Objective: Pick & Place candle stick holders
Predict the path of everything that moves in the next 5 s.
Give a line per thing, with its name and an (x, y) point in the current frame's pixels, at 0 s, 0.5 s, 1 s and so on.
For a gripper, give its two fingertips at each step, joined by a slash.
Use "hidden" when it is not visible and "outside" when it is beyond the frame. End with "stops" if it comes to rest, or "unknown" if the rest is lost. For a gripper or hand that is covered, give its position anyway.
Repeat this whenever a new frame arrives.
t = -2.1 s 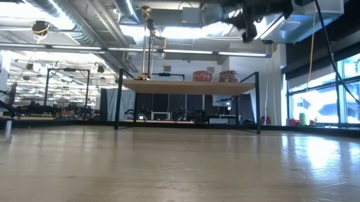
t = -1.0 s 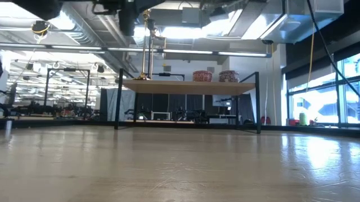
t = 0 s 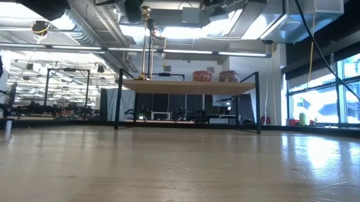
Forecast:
small blue patterned tin: hidden hidden hidden hidden hidden (202, 53) (209, 70) (214, 74) (213, 75) (214, 76) (216, 79)
robot's right gripper: outside outside outside outside (188, 20)/(193, 30) (199, 51)/(205, 58) (206, 67)/(213, 73) (208, 71)/(217, 77) (207, 72)/(217, 78) (207, 71)/(219, 80) (211, 74)/(224, 82)

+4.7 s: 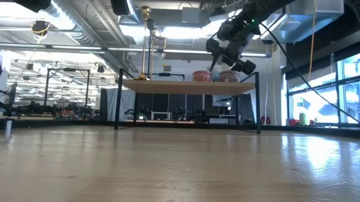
robot's right gripper: (208, 72)/(221, 80) (212, 74)/(225, 82) (209, 47)/(218, 57) outside/(198, 5) outside outside outside outside outside (234, 4)/(234, 4) outside

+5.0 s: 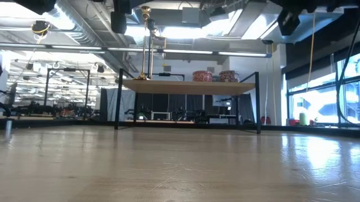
robot's left gripper: outside (160, 1)/outside outside (162, 1)/outside outside outside outside (102, 21)/(102, 21) (99, 28)/(99, 28) (98, 50)/(98, 50) (87, 64)/(87, 64)
robot's right gripper: outside (276, 19)/(276, 19) (279, 42)/(279, 42) (275, 68)/(275, 68) stops

